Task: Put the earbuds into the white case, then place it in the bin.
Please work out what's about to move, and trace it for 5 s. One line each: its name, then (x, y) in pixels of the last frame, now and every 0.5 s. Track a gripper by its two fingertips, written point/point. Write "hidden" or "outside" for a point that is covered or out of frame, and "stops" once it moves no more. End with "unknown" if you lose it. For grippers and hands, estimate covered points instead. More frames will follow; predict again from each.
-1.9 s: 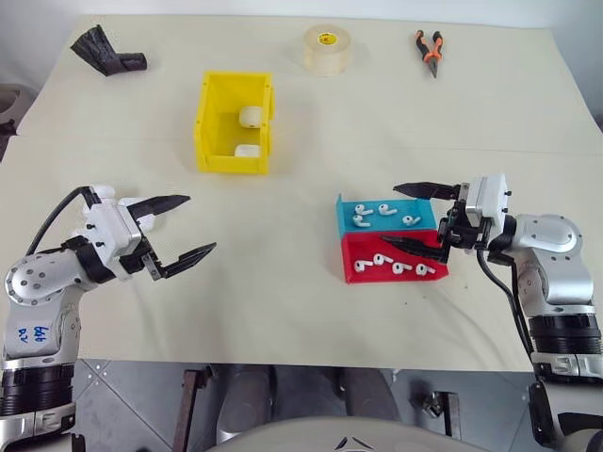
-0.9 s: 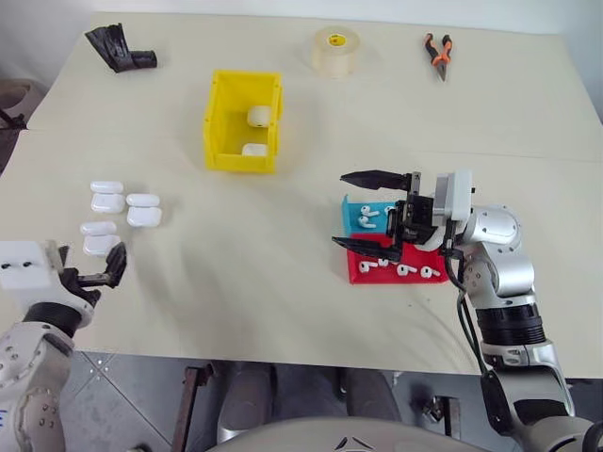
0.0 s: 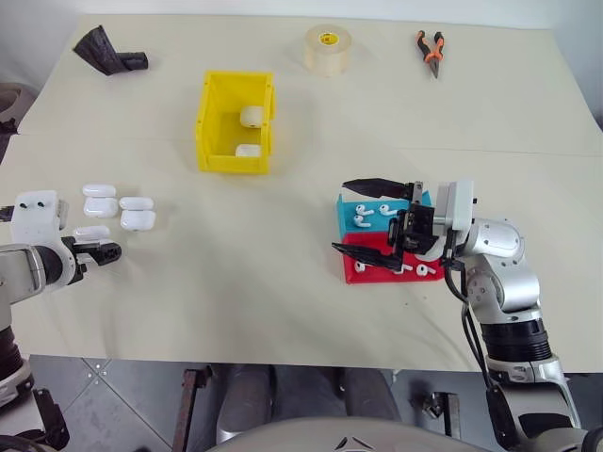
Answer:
white earbud case: (92, 241) (92, 242) (130, 202) (246, 218) (343, 228) (340, 244) (341, 246) (343, 239) stops
white earbud: (426, 270) (422, 268) (425, 269) (428, 270) (431, 271) (437, 274) (440, 276) (446, 275) (448, 275) (449, 274) (444, 269)
white earbud: (387, 210) (383, 209) (387, 210) (391, 211) (394, 211) (400, 213) (404, 215) stops
red and blue tray: (391, 240) (387, 239) (392, 240) (395, 241) (398, 241) (404, 243) (407, 244) (411, 245) (413, 245) (412, 242) (411, 240)
left gripper: (77, 244)/(121, 250) (76, 246)/(118, 250) (119, 204)/(158, 218) (237, 207)/(266, 239) (335, 207)/(356, 255) (334, 225)/(352, 272) (335, 227)/(353, 274) (336, 220)/(355, 268) stops
right gripper: (342, 185)/(331, 244) (343, 182)/(331, 242) (351, 186)/(340, 243) (418, 213)/(399, 264) (468, 238)/(445, 283) (429, 239)/(417, 287) (428, 252)/(423, 296) (438, 256)/(437, 285) (440, 262)/(439, 290) (442, 266)/(440, 286) (440, 263)/(436, 277)

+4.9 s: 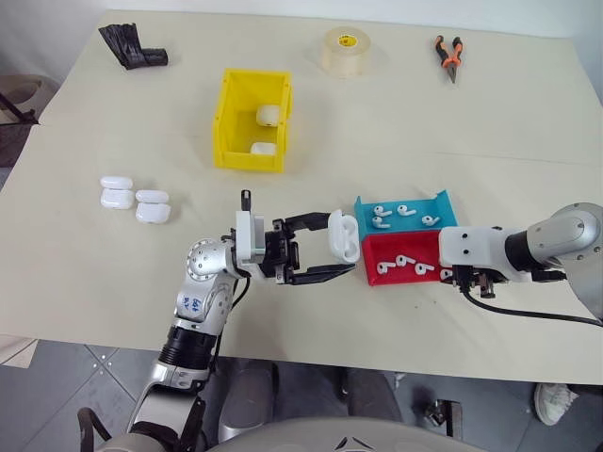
white earbud case: (344, 237) (344, 235) (343, 232) (342, 228) (340, 226) (339, 228) (338, 228) (331, 224) (321, 224) stops
white earbud: (449, 274) (425, 250) (402, 226) (382, 202) (364, 191) (349, 205) (344, 216) (336, 215) (324, 214) stops
left gripper: (337, 218)/(356, 266) (337, 216)/(355, 264) (337, 213)/(353, 262) (336, 210)/(351, 259) (334, 209)/(350, 258) (334, 211)/(349, 260) (332, 212)/(348, 259) (325, 208)/(341, 254) (314, 208)/(333, 251) stops
right gripper: (444, 268)/(440, 282) (423, 243)/(418, 258) (402, 218)/(397, 234) (383, 192)/(375, 208) (364, 180)/(354, 196) (349, 194)/(340, 210) (356, 200)/(345, 230) (402, 197)/(384, 253) (442, 193)/(425, 242) (415, 177)/(409, 220) (397, 188)/(398, 214)

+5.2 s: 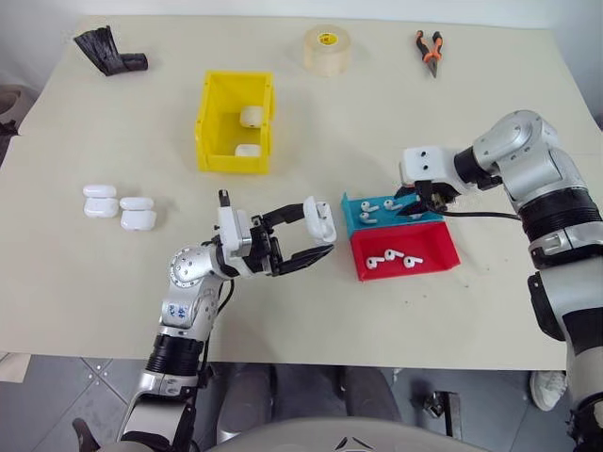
white earbud case: (319, 221) (320, 221) (319, 219) (319, 218) (324, 209) (329, 208) (331, 210) (327, 216) (323, 224) (318, 232) (267, 202)
white earbud: (321, 210) (322, 210) (320, 209) (320, 206) (326, 199) (333, 196) (334, 199) hidden hidden hidden hidden
white earbud: (393, 205) (393, 205) (390, 204) (384, 184) (369, 173) (349, 187) (339, 211) hidden hidden hidden hidden
left gripper: (311, 207)/(334, 246) (312, 207)/(335, 246) (311, 206)/(335, 244) (311, 204)/(335, 242) (315, 196)/(339, 236) (320, 195)/(344, 235) (322, 198)/(345, 237) (320, 203)/(339, 241) (318, 209)/(332, 246) (316, 215)/(324, 251) (255, 192)/(281, 220)
right gripper: (394, 196)/(396, 214) (385, 196)/(389, 213) (383, 199)/(384, 210) (378, 180)/(379, 192) (366, 167)/(363, 180) (347, 182)/(343, 195) (339, 203)/(334, 218) (337, 212)/(334, 224) (335, 223)/(334, 230) (334, 233)/(334, 236) (398, 188)/(383, 215)

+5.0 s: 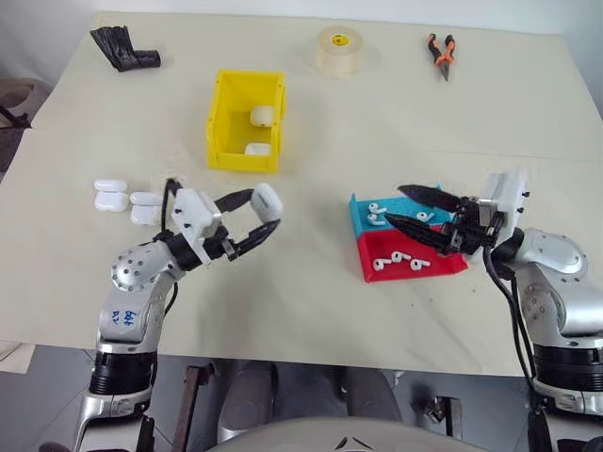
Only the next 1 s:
white earbud case: (267, 202) (220, 95) (247, 108)
left gripper: (255, 192)/(281, 220) (204, 93)/(241, 107) (231, 90)/(269, 107)
right gripper: (398, 188)/(383, 215) (401, 163)/(372, 208) (396, 152)/(365, 198)

